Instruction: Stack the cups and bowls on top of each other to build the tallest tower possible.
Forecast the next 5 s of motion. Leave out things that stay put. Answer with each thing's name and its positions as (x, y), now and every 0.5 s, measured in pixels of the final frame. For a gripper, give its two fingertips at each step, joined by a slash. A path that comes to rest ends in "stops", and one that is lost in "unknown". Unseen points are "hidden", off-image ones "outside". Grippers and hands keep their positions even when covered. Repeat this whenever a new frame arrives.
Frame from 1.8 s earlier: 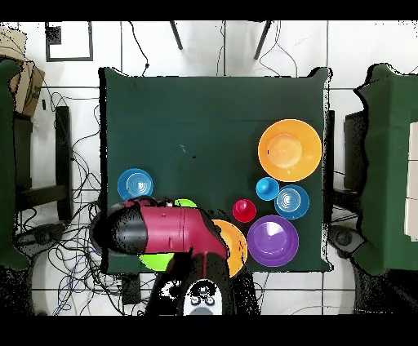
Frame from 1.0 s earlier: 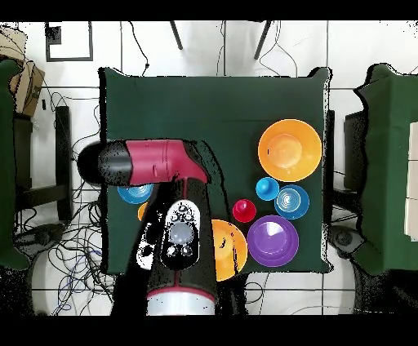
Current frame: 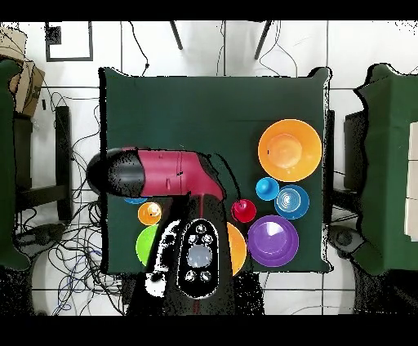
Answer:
gripper: (152, 159)/(167, 160) (167, 183)/(182, 185) (178, 197)/(192, 199) (166, 215)/(181, 217) (167, 221)/(181, 222) (169, 219)/(183, 220) (170, 221)/(183, 222) (180, 222)/(193, 223) (185, 224)/(198, 224) (184, 227)/(197, 227) (187, 216)/(200, 216)

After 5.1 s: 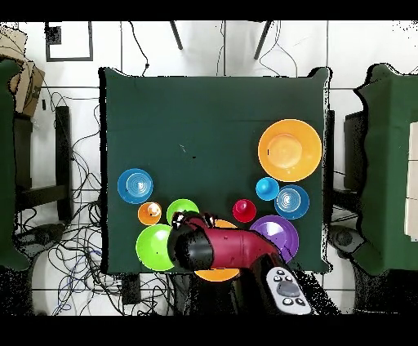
gripper: (188, 214)/(201, 214) (194, 196)/(206, 198) (200, 182)/(212, 184) (207, 176)/(219, 177) (220, 171)/(233, 173) (248, 174)/(261, 177) (253, 183)/(265, 186) (245, 179)/(257, 180) (239, 171)/(251, 171) (242, 168)/(254, 168) (268, 169)/(280, 170)

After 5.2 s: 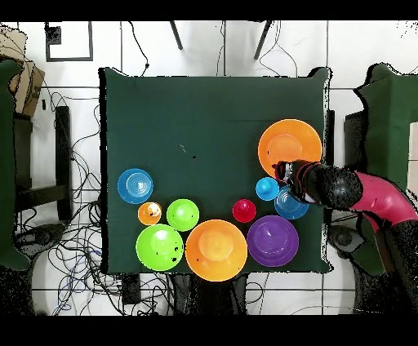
gripper: (273, 168)/(285, 169) (281, 164)/(293, 165) (272, 155)/(285, 154) (257, 150)/(270, 148) (256, 153)/(269, 151) (256, 161)/(269, 159) (247, 169)/(260, 167) (241, 172)/(253, 170) (246, 172)/(258, 170) (257, 165)/(270, 164) (257, 165)/(269, 164)

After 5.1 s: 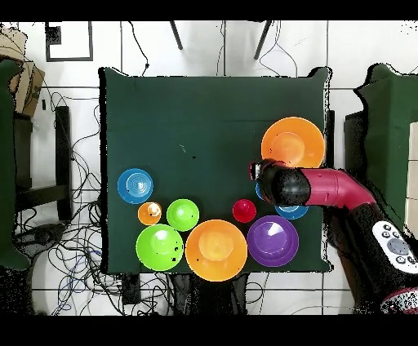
gripper: (256, 166)/(268, 165) (251, 168)/(263, 167) (252, 166)/(264, 166) (254, 165)/(266, 165) (254, 164)/(266, 164) (257, 164)/(270, 163) (266, 165)/(278, 165) (265, 162)/(277, 162) (259, 160)/(271, 159) stops

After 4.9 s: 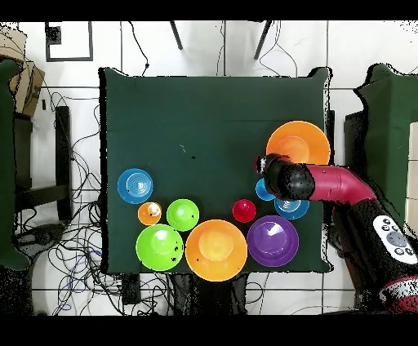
large orange bowl: (298, 152) (298, 152) (295, 153) (295, 153) (295, 152) (287, 152) (268, 151) (250, 155) (238, 157) (233, 160) (233, 161)
small blue cup: (267, 189) (267, 189) (267, 189) (267, 189) (267, 189) (266, 190) (263, 194) hidden (261, 194) stops
gripper: (260, 159)/(272, 159) (256, 160)/(268, 160) (261, 160)/(265, 159) (263, 159)/(264, 159) (264, 158)/(264, 158) (262, 158)/(263, 158) (239, 159)/(240, 159) (221, 164)/(222, 164) (209, 166)/(209, 166) (204, 169)/(204, 169) (202, 167)/(205, 167)

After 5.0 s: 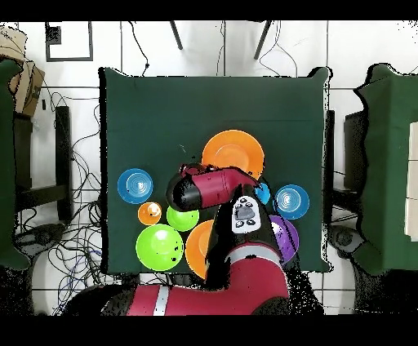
gripper: (202, 167)/(205, 167) (197, 171)/(209, 172) (199, 183)/(211, 184) (208, 191)/(220, 193) (216, 193)/(228, 195) (210, 197)/(222, 199) (207, 204)/(219, 207) (213, 208)/(225, 211) (216, 212)/(228, 215) (217, 216)/(229, 219) (218, 218)/(231, 221)

